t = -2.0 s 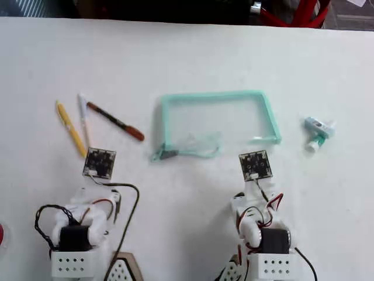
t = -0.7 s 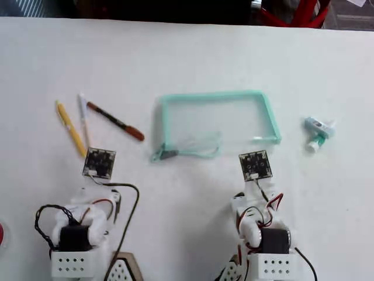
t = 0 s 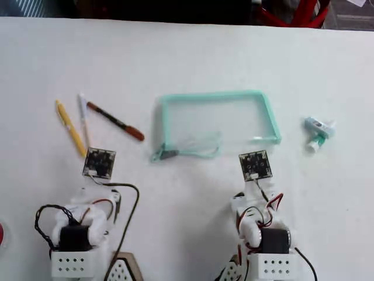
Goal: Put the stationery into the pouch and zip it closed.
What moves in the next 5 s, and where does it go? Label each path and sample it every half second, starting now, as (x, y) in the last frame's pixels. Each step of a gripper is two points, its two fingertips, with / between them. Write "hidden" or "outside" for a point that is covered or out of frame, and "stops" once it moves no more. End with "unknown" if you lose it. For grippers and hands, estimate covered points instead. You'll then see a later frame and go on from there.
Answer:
clear pouch with teal trim: (218, 122) (218, 122) (218, 122) (218, 122) (218, 122) (218, 122) (218, 122) (218, 122) (220, 120) (226, 117) (226, 115)
left gripper: (97, 191)/(111, 193) (97, 191)/(111, 193) (63, 188)/(77, 187) stops
right gripper: (243, 192)/(256, 190) (228, 194)/(241, 190) (201, 205)/(213, 196) (196, 193)/(217, 179) (183, 163)/(210, 143) (192, 163)/(206, 148) (172, 178)/(186, 166) (158, 167)/(172, 153) (158, 161)/(173, 148) (165, 157)/(178, 145) (171, 149)/(176, 145)

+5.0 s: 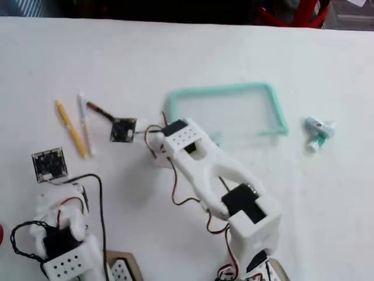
clear pouch with teal trim: (226, 115) (212, 112) (198, 104) (185, 98) (206, 132) (212, 134) (218, 136) (224, 137) (228, 132) (229, 126) (218, 118)
left gripper: (63, 189)/(78, 187) (68, 186)/(82, 185) (103, 141)/(136, 140) (127, 129)/(161, 133) (123, 128)/(157, 131) (138, 129)/(174, 137) (152, 129)/(191, 143) (167, 130)/(205, 146) (186, 130)/(208, 139) (199, 130)/(209, 133) (189, 130)/(202, 130)
right gripper: (171, 149)/(176, 145) (162, 140)/(168, 135) (153, 114)/(160, 108) (156, 87)/(164, 84) (217, 87)/(224, 83) (222, 95)/(229, 91) (226, 103)/(234, 99) (232, 109)/(240, 105) (244, 107)/(251, 104) (248, 106)/(255, 103) (224, 113)/(231, 109)

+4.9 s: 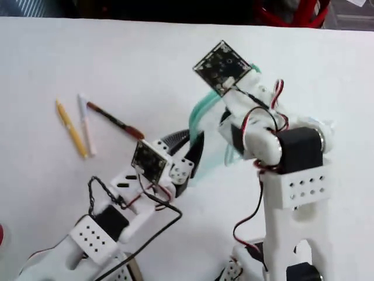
clear pouch with teal trim: (221, 120) (206, 110) (203, 107) (208, 113) (212, 118) (214, 118) (211, 111) (209, 105) stops
left gripper: (191, 130)/(203, 131) (181, 130)/(195, 129) (174, 125)/(189, 124) (183, 125)/(196, 126) (192, 125)/(203, 128) (195, 124)/(204, 128) (188, 121)/(197, 123) (182, 119)/(191, 120) (180, 119)/(189, 120) stops
right gripper: (228, 109)/(236, 105) (205, 128)/(212, 124) (210, 133)/(218, 128) (220, 126)/(228, 121) (231, 118)/(238, 114) (231, 113)/(241, 109) (218, 114)/(233, 108) (205, 113)/(234, 99) (205, 107)/(243, 89) (197, 121)/(232, 104) (190, 135)/(224, 115)

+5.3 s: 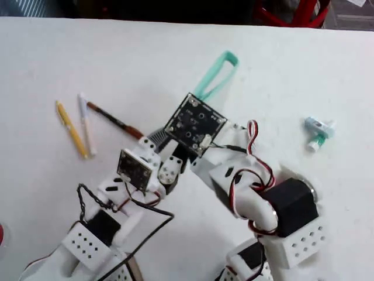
clear pouch with teal trim: (207, 104) (203, 103) (199, 109) stops
light blue eraser: (319, 127) (319, 127) (319, 127) (319, 127) (319, 127) (323, 121) (327, 115) (329, 112) (276, 50) (253, 58) (219, 60)
left gripper: (181, 121)/(189, 124) (178, 119)/(188, 121) (173, 127)/(182, 128) (170, 130)/(179, 132) (172, 128)/(181, 129) stops
right gripper: (187, 143)/(222, 119) (207, 143)/(255, 100) (278, 126)/(310, 112) (318, 119)/(339, 122) (314, 128)/(330, 128) (317, 121)/(332, 121) (321, 114)/(334, 115) (326, 93)/(340, 93) (290, 55)/(306, 55) (238, 48)/(257, 46) (205, 48)/(223, 44)

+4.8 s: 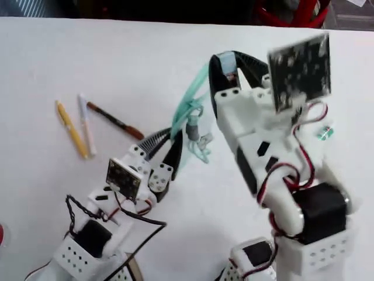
light blue eraser: (230, 67) (202, 50) (212, 56) hidden hidden hidden hidden hidden hidden hidden hidden
green and white glue stick: (321, 137) (321, 137) (321, 137) (321, 137) (321, 137) hidden (321, 136) (322, 130) (324, 112) (325, 93) (300, 70)
right gripper: (214, 55)/(234, 52) (191, 38)/(206, 33) (201, 44)/(216, 40) (207, 55)/(229, 48) (230, 65)/(258, 58) (306, 81)/(333, 85) (322, 122)/(343, 130) (322, 121)/(336, 127) (324, 99)/(337, 105) (326, 77)/(338, 83) (301, 45)/(316, 50)

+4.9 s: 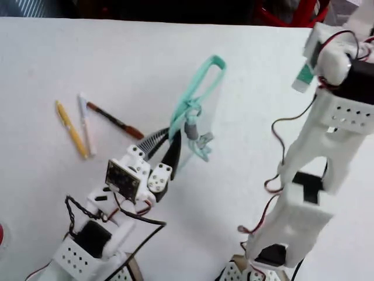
green and white glue stick: (308, 70) (248, 65) (217, 39) (214, 46) hidden hidden hidden hidden hidden hidden hidden
right gripper: (310, 49)/(324, 54) (245, 25)/(265, 26) (208, 12)/(228, 10) (206, 27)/(225, 24) (202, 51)/(229, 46) (223, 40)/(254, 37) (221, 46)/(249, 46) (220, 49)/(245, 49) (219, 53)/(240, 52) (216, 58)/(228, 57) (217, 57)/(228, 57)

